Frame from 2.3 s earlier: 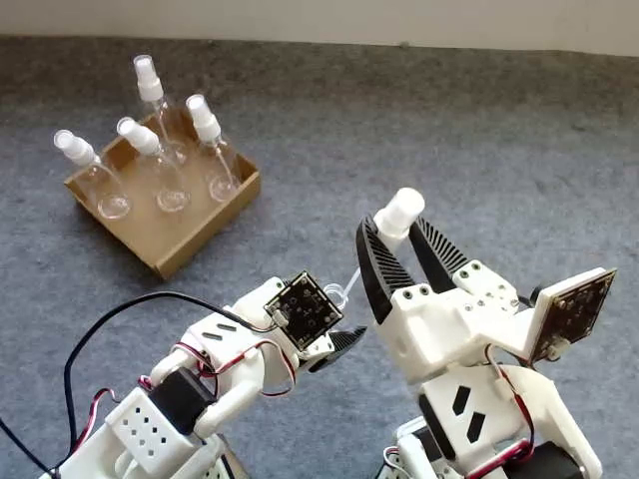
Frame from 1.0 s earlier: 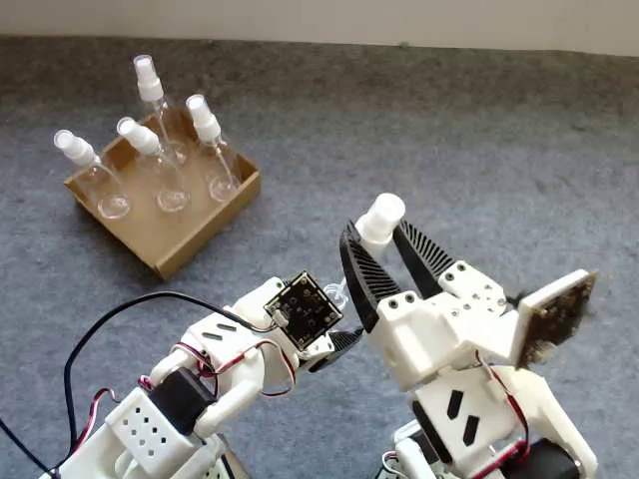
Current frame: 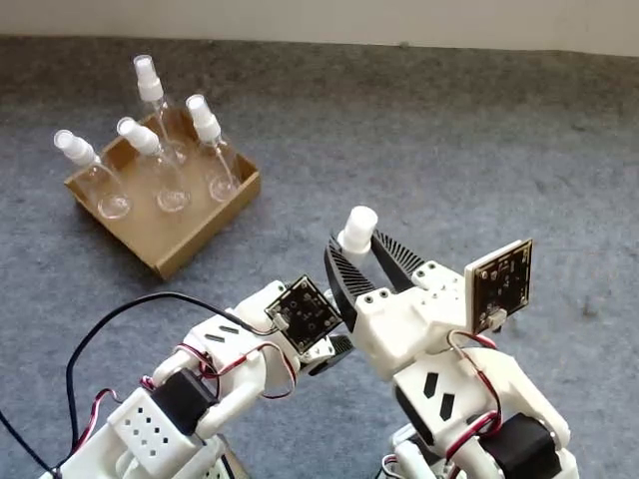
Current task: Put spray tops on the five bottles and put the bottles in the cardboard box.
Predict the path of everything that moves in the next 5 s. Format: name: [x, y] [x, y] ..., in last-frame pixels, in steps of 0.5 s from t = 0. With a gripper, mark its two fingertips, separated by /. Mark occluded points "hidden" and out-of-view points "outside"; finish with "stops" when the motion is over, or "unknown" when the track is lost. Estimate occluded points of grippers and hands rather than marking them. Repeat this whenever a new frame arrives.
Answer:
white spray top with tube: [355, 237] [336, 245] [316, 253] [292, 248] [262, 224] [270, 183] [304, 141] [356, 127] [380, 149] [361, 165] [356, 170]
clear plastic bottle: [323, 323] [313, 316] [303, 309] [288, 296] [265, 275] [269, 241] [297, 204] [342, 186] [374, 197] [378, 198] [369, 204]
left gripper: [316, 287]/[363, 334] [301, 278]/[353, 319] [286, 269]/[342, 304] [267, 257]/[327, 284] [242, 242]/[305, 255] [250, 204]/[310, 218] [280, 163]/[337, 180] [333, 142]/[387, 166] [365, 157]/[417, 185] [360, 167]/[412, 191] [349, 165]/[403, 187]
right gripper: [330, 235]/[369, 231] [353, 230]/[380, 227] [376, 226]/[391, 224] [384, 230]/[392, 229] [369, 246]/[377, 246] [369, 244]/[377, 244] [369, 235]/[375, 235] [356, 238]/[363, 237] [340, 236]/[355, 233] [349, 227]/[372, 220] [357, 223]/[374, 217]

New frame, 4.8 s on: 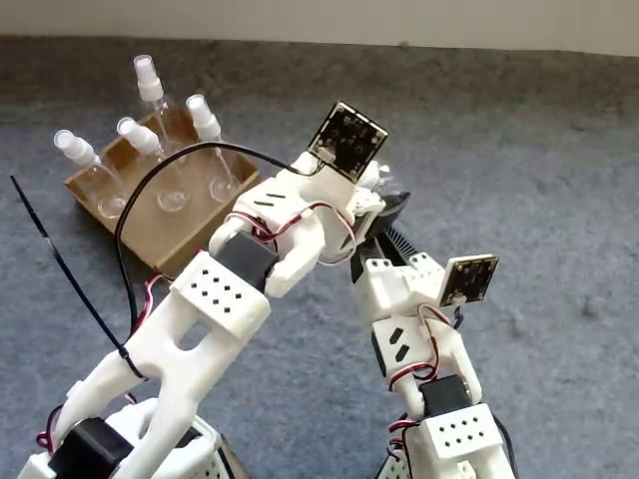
white spray top with tube: [356, 170] hidden hidden hidden [350, 367] [350, 367] [349, 367] [349, 367] [348, 367] [345, 367] [340, 366]
clear plastic bottle: [380, 197] [353, 216] [325, 236] [343, 264] [368, 288] [370, 287] [370, 286] [370, 286] [368, 286] [364, 286] [357, 284]
left gripper: [358, 169]/[410, 193] [334, 160]/[393, 178] [309, 151]/[375, 163] [308, 163]/[367, 172] [313, 188]/[362, 196] [326, 252]/[362, 258] [327, 285]/[382, 294] [329, 289]/[395, 307] [335, 283]/[398, 304] [336, 276]/[402, 294] [325, 271]/[389, 267]
right gripper: [355, 226]/[375, 219] [359, 220]/[373, 216] [363, 215]/[370, 213] [365, 213]/[371, 212] [380, 212]/[386, 211] [444, 209]/[450, 209] [470, 208]/[476, 208] [477, 209]/[483, 208] stops

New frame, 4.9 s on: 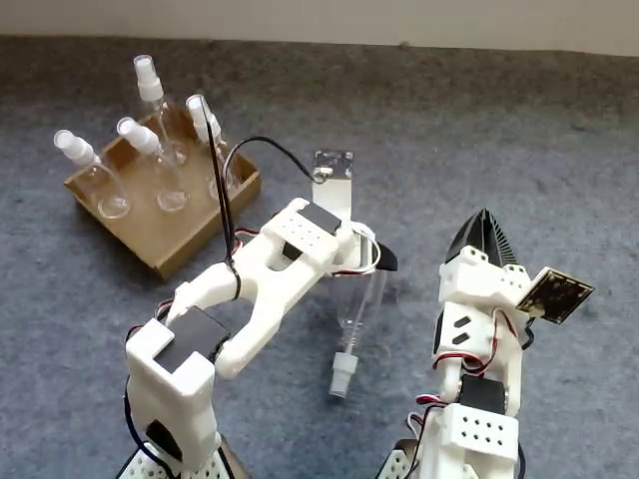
white spray top with tube: [343, 366] [326, 365] [347, 368] [377, 358] [383, 357] [381, 358] [385, 356] stops
clear plastic bottle: [362, 285] [333, 280] [336, 288] [338, 278] [326, 277] [324, 282] [336, 274] [338, 271] stops
left gripper: [327, 272]/[396, 266] [316, 267]/[358, 269] [312, 273]/[354, 261] [308, 272]/[344, 251] [301, 273]/[334, 250] [299, 273]/[336, 247] [299, 272]/[371, 218] [286, 268]/[382, 256] [275, 274]/[301, 334] [279, 271]/[269, 349] [301, 261]/[270, 338]

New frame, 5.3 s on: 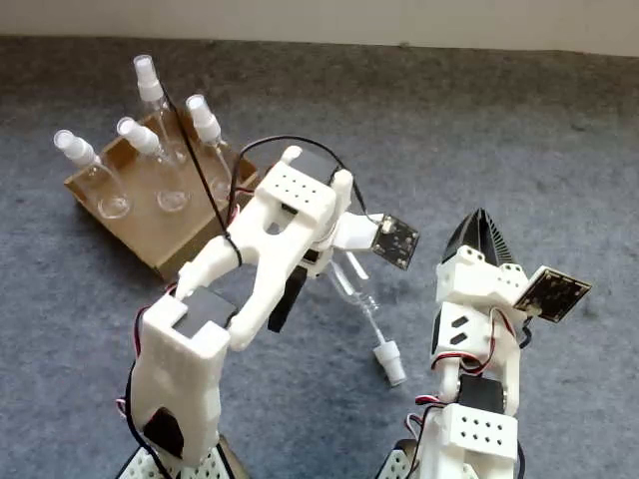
white spray top with tube: [387, 354] [388, 354] [387, 354] [387, 354] [387, 354] [414, 333] [436, 314] [439, 308] stops
clear plastic bottle: [343, 269] [347, 267] [341, 270] [341, 270] [341, 270] [338, 268] [328, 276] [317, 276] stops
left gripper: [316, 255]/[273, 330] [329, 256]/[276, 333] [334, 237]/[296, 304] [337, 248]/[302, 317] [338, 251]/[328, 328] [338, 252]/[336, 314] [341, 259]/[334, 309] [327, 257]/[327, 307] [320, 256]/[324, 305] stops

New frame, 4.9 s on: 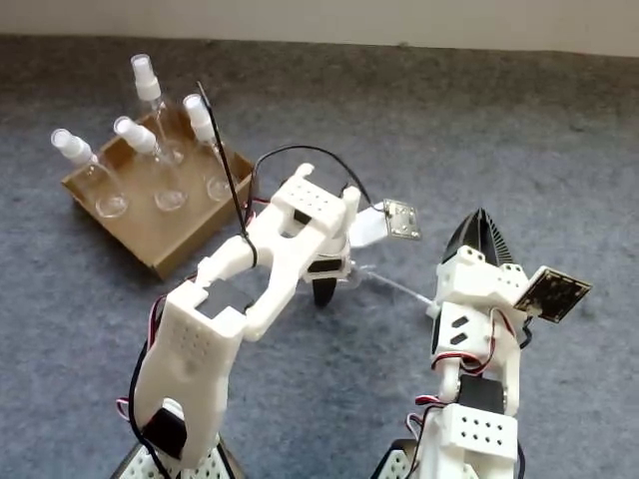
white spray top with tube: [438, 308] [438, 308] [438, 309] [440, 304] [443, 297] stops
clear plastic bottle: [313, 277] [313, 277] [314, 281] [318, 275] [322, 266] [318, 269] [307, 264] [291, 250] [283, 246] [277, 242] [275, 239]
left gripper: [321, 257]/[321, 305] [313, 248]/[312, 305] [327, 258]/[322, 314] [331, 255]/[325, 307] [332, 249]/[325, 296] [329, 252]/[321, 301] [314, 248]/[311, 297] [291, 237]/[298, 287] [281, 233]/[289, 283] [275, 229]/[285, 279] [273, 227]/[283, 278]
right gripper: [478, 209]/[483, 209] [478, 209]/[483, 209] [478, 209]/[483, 209] [478, 209]/[483, 209] [478, 209]/[483, 209] [481, 224]/[487, 224] [487, 233]/[494, 233] [494, 231]/[501, 231] [473, 259]/[483, 261] [454, 274]/[478, 284] [452, 286]/[467, 315]

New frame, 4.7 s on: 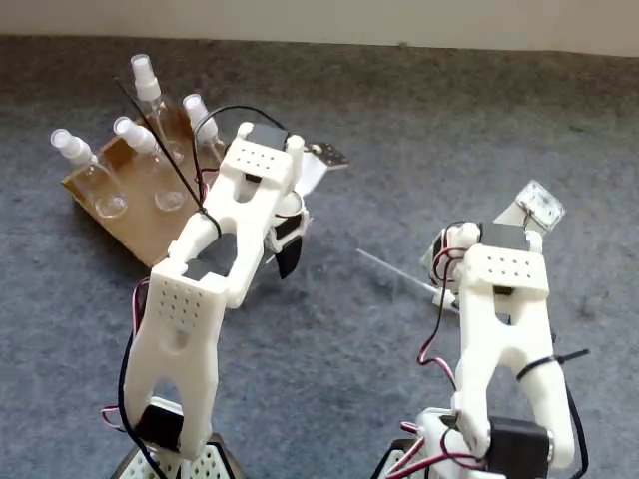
white spray top with tube: [444, 296] [444, 294] [444, 294] [444, 293] [445, 293] [446, 291] [446, 279] [459, 248] [467, 210] [467, 197] [466, 184]
clear plastic bottle: [275, 239] [275, 239] [275, 239] [275, 239] [275, 239] [275, 239] [275, 239] [279, 242] [295, 253] [285, 266] [274, 280]
left gripper: [273, 227]/[283, 278] [273, 227]/[283, 278] [273, 227]/[283, 278] [273, 227]/[283, 278] [273, 227]/[283, 278] [273, 227]/[283, 278] [273, 227]/[283, 277] [276, 229]/[287, 279] [286, 239]/[301, 288] [271, 253]/[292, 297] [256, 268]/[283, 306]
right gripper: [451, 282]/[477, 307] [452, 288]/[460, 319] [456, 286]/[454, 315] [456, 286]/[453, 312] [457, 285]/[454, 311] [456, 282]/[455, 307] [453, 266]/[463, 289] [457, 233]/[476, 252] [460, 196]/[485, 208] [457, 186]/[484, 197] [454, 177]/[483, 185]

